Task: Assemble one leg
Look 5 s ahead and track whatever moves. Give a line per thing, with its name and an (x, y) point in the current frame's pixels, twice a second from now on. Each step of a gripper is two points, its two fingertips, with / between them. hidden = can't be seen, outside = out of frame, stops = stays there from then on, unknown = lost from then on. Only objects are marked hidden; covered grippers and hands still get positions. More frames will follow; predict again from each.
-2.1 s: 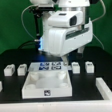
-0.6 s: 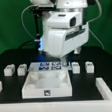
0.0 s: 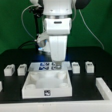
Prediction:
white square tabletop: (48, 85) (48, 85) (48, 85) (48, 85) (50, 87) (49, 87) (51, 88) (58, 89) (68, 90) (72, 91) (76, 91)
gripper: (59, 68)/(58, 60) (46, 69)/(44, 62) (42, 77)/(41, 69) (43, 79)/(43, 71) (43, 76)/(43, 73) (43, 75)/(43, 74) (43, 75)/(43, 74) (53, 76)/(53, 75) (61, 78)/(61, 77) (63, 79)/(63, 78) (69, 79)/(69, 78)

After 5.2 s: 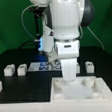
gripper: (69, 79)/(69, 79) (69, 83)/(68, 76) (69, 84)/(68, 75) (69, 74)/(69, 66) (67, 71)/(73, 64) (77, 67)/(92, 63) (78, 67)/(94, 65) (81, 66)/(96, 64) (85, 62)/(99, 61) (86, 64)/(100, 63) (85, 67)/(99, 67)

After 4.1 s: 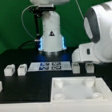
white table leg with tags: (90, 67) (90, 67) (90, 67) (91, 66) (91, 65) (92, 62) (95, 59) (99, 52) (103, 49) (104, 50) (102, 50)
gripper: (85, 62)/(100, 62) (86, 65)/(100, 64) (85, 67)/(99, 67) (89, 67)/(95, 67) (89, 67)/(95, 67) (89, 64)/(96, 63) (92, 60)/(99, 60) (97, 47)/(105, 46) (98, 49)/(106, 47) (103, 42)/(111, 40) (96, 41)/(104, 40)

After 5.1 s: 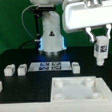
white table leg with tags: (101, 50) (103, 54) (106, 59) (101, 64) (100, 74) (99, 80) (100, 83) stops
gripper: (96, 42)/(105, 41) (97, 44)/(105, 42) (101, 52)/(110, 50) (95, 58)/(104, 56) (94, 66)/(103, 64) (93, 73)/(102, 71) (94, 76)/(103, 74) (94, 76)/(103, 74) (88, 77)/(108, 73) (88, 77)/(108, 73) (92, 70)/outside

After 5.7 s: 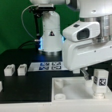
gripper: (90, 79)/(110, 73) (88, 81)/(108, 75) (92, 81)/(105, 78) (92, 81)/(102, 81) (92, 80)/(99, 82) (95, 79)/(96, 83) (95, 77)/(103, 84) (92, 79)/outside (92, 80)/outside (96, 79)/(108, 79) (96, 79)/(104, 81)

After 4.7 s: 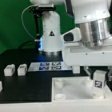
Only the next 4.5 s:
gripper: (95, 79)/(106, 79) (98, 79)/(104, 82) (98, 78)/(105, 83) (94, 78)/outside (93, 80)/outside (96, 80)/(111, 78) (97, 80)/(108, 80) (95, 79)/(102, 82) (95, 78)/(104, 83) (91, 79)/outside

